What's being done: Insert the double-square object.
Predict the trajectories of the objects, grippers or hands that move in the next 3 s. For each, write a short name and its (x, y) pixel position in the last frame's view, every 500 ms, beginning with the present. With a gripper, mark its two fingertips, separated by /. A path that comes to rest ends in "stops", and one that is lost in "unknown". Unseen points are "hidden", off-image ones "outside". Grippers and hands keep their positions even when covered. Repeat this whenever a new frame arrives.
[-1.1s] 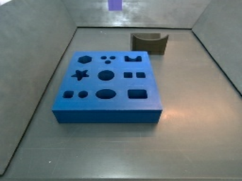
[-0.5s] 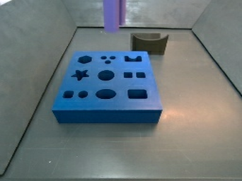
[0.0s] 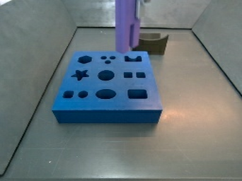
purple double-square peg: (127, 25) (135, 39) (137, 52) (136, 56) (130, 55) (138, 56) (131, 60)
white robot gripper: (139, 17)/(126, 13) (147, 37)/(138, 31) (146, 52)/(141, 45) (144, 57)/(141, 50) (137, 56)/(136, 49) (146, 58)/(144, 50) (138, 62)/(137, 54)

